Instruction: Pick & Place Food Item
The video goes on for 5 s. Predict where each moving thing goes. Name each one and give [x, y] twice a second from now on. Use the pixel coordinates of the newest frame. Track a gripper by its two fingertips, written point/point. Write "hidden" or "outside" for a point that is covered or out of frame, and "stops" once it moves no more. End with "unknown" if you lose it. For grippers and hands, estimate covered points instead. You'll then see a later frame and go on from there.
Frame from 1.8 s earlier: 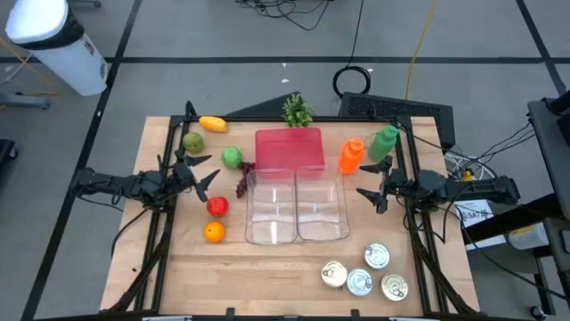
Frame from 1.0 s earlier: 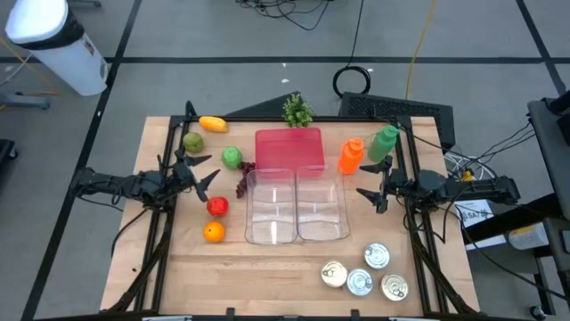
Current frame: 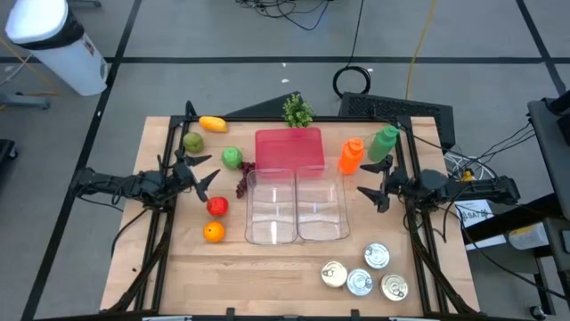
green bottle: [383, 144] [383, 144] [383, 144] [383, 144] [383, 144] [383, 144] [383, 144] [383, 144] [381, 142] [376, 139] [373, 136]
robot's right gripper: [356, 189]/[358, 170] [362, 180]/[360, 168] [358, 194]/[355, 180] [351, 204]/[350, 188] [345, 169]/[356, 151] [373, 133]/[396, 127] [373, 112]/[394, 105] [380, 125]/[401, 122] [377, 131]/[396, 128] [370, 132]/[388, 129] [371, 130]/[390, 126]

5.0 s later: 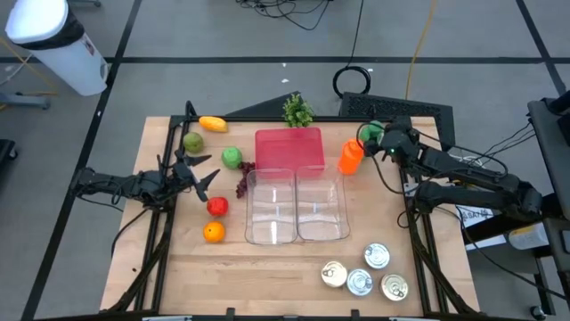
green bottle: [373, 136] [369, 136] [370, 134] [372, 133] [373, 125] [372, 117] [357, 111] [334, 114] [319, 127] [303, 140] [298, 145]
robot's right gripper: [371, 130]/[390, 126] [360, 130]/[378, 123] [361, 128]/[374, 123] [367, 124]/[379, 120] [380, 119]/[393, 116] [375, 110]/[388, 106] [361, 107]/[374, 101] [334, 113]/[344, 104] [300, 126]/[308, 115] [285, 136]/[292, 126] [292, 137]/[299, 128]

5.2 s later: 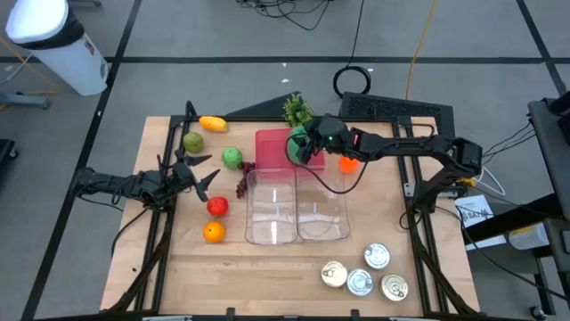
robot's right gripper: [291, 136]/[299, 127] [292, 134]/[299, 125] [291, 137]/[298, 127] [290, 139]/[299, 125] [303, 137]/[314, 121] [340, 138]/[354, 123] [356, 148]/[370, 133] [350, 155]/[362, 140] [345, 150]/[358, 137] [348, 145]/[362, 133] [350, 142]/[359, 134]

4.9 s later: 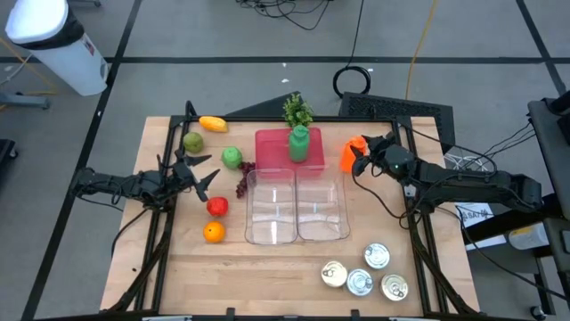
orange bottle: [354, 154] [344, 142] [332, 140] [318, 147] [315, 151] stops
robot's right gripper: [350, 142]/[359, 134] [351, 127]/[361, 119] [333, 130]/[340, 121] [314, 137]/[321, 127] [312, 142]/[319, 132] [309, 146]/[315, 136] [308, 150]/[316, 135] [318, 149]/[326, 132] [334, 208]/[330, 185] [364, 244]/[367, 224] [384, 243]/[392, 226]

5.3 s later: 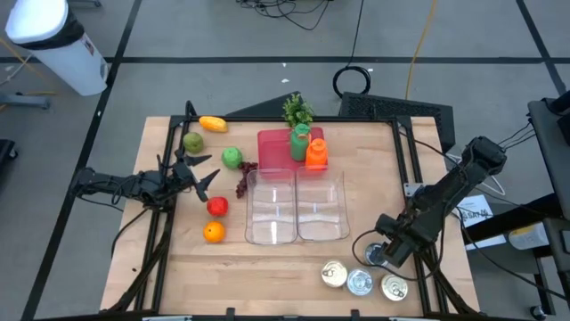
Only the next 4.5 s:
silver pull-tab can: [376, 256] [376, 256] [376, 256] [376, 255] [371, 243] [364, 223] [364, 223] [361, 227] [358, 231] [354, 237]
robot's right gripper: [388, 245]/[397, 229] [381, 246]/[388, 229] [384, 241]/[392, 225] [379, 243]/[386, 226] [372, 226]/[381, 211] [371, 212]/[383, 200] [380, 215]/[393, 203] [380, 211]/[392, 202] [363, 226]/[372, 215] [366, 237]/[374, 225]

